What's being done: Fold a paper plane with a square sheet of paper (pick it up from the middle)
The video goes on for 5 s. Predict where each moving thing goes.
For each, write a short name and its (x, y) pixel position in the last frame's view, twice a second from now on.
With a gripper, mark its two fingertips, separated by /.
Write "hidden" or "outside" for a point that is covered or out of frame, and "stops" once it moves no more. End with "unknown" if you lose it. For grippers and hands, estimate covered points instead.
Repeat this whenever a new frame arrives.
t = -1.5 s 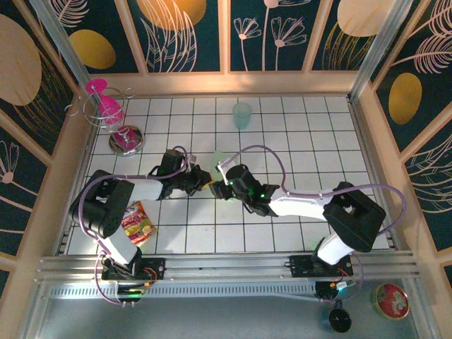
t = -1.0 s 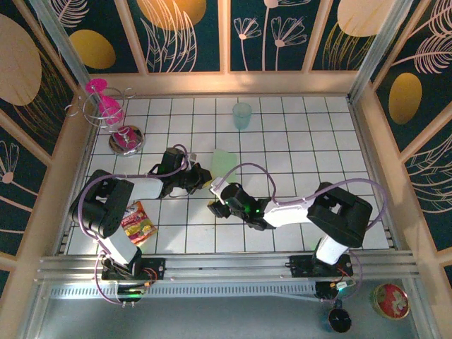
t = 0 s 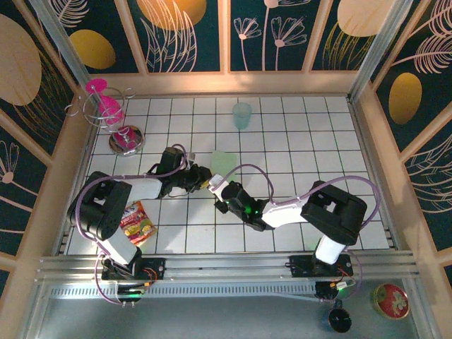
light green paper sheet: (224, 172) (224, 177) (225, 181) stops
robot's left gripper: (211, 179)/(213, 177) (197, 164)/(202, 160) (216, 165)/(219, 164) (218, 168)/(220, 167) (217, 168)/(219, 167) (218, 168)/(219, 167) (218, 167)/(219, 167) (218, 167)/(219, 167) (218, 167)/(219, 167) (214, 160)/(218, 159) (214, 184)/(218, 181)
robot's right gripper: (216, 187)/(216, 187) (216, 190)/(216, 190) (214, 193)/(214, 193) (219, 192)/(219, 191) (224, 189)/(225, 189) (228, 190)/(228, 190) (229, 193)/(229, 193) stops

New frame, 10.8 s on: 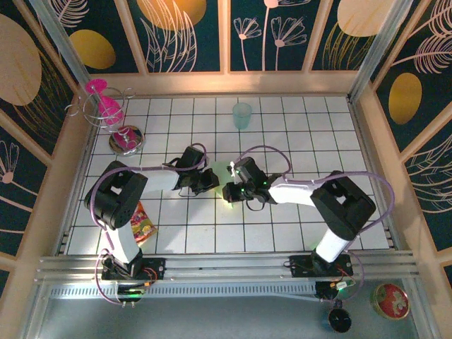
robot's left gripper: (215, 185)/(217, 185) (216, 184)/(217, 183) (216, 184)/(217, 183) (216, 184)/(217, 183) (216, 184)/(217, 183) (216, 183)/(217, 183) (214, 180)/(216, 180) (220, 186)/(221, 186) (222, 191)/(222, 190) (214, 184)/(215, 184) (197, 169)/(199, 168)
robot's right gripper: (223, 194)/(224, 194) (217, 196)/(217, 196) (223, 197)/(223, 197) (225, 197)/(225, 197) (229, 202)/(229, 202) (231, 197)/(231, 197) (231, 197)/(231, 197) (230, 196)/(230, 196) (230, 196)/(230, 196) (230, 195)/(230, 195) (232, 193)/(232, 193)

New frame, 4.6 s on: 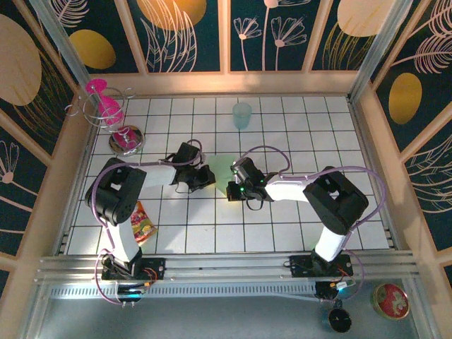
robot's left gripper: (212, 182)/(213, 182) (195, 168)/(198, 167) (198, 181)/(205, 175) (207, 185)/(213, 179) (211, 184)/(216, 179) (211, 182)/(216, 177) (213, 182)/(217, 177) (216, 179)/(220, 175) (218, 174)/(220, 173) (216, 167)/(216, 167) (213, 167)/(213, 167)
robot's right gripper: (230, 194)/(230, 194) (233, 192)/(233, 192) (221, 179)/(226, 180) (226, 179)/(232, 181) (229, 183)/(235, 185) (230, 183)/(235, 185) (230, 183)/(235, 185) (231, 183)/(235, 185) (230, 183)/(235, 185) (228, 176)/(238, 175) (218, 184)/(227, 182)

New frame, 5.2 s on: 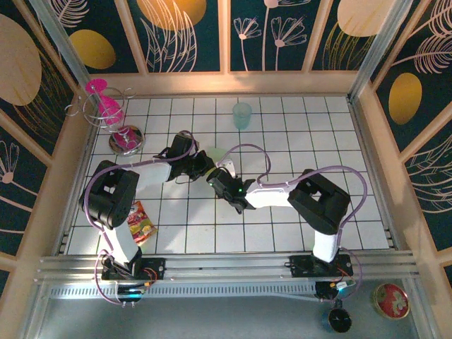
light green paper sheet: (217, 169) (216, 169) (215, 170) (213, 173) (212, 175) (211, 177) stops
robot's left gripper: (213, 167)/(213, 167) (213, 167)/(214, 166) (206, 166)/(213, 160) (187, 158)/(196, 149) (191, 175)/(199, 167) (202, 178)/(208, 170) (204, 181)/(210, 174) (203, 184)/(210, 177) (203, 180)/(212, 175) stops
robot's right gripper: (220, 182)/(229, 180) (222, 181)/(229, 179) (224, 182)/(225, 181) (222, 183)/(222, 183) (220, 183)/(220, 183) (220, 184)/(220, 184) (219, 187)/(219, 187) stops

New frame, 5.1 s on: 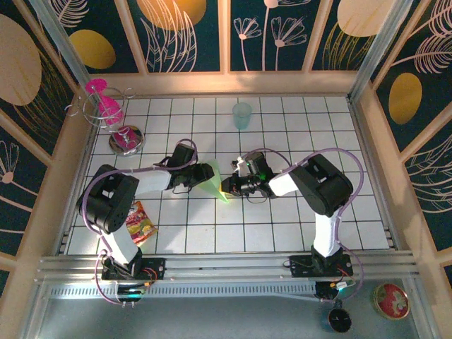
robot's left gripper: (202, 179)/(210, 174) (201, 178)/(209, 174) (201, 177)/(210, 173) (201, 177)/(210, 173) (201, 177)/(210, 173) (200, 177)/(209, 173) (199, 171)/(208, 166) (209, 175)/(213, 173) (213, 177)/(217, 175) (215, 177)/(218, 175) (217, 176)/(220, 174)

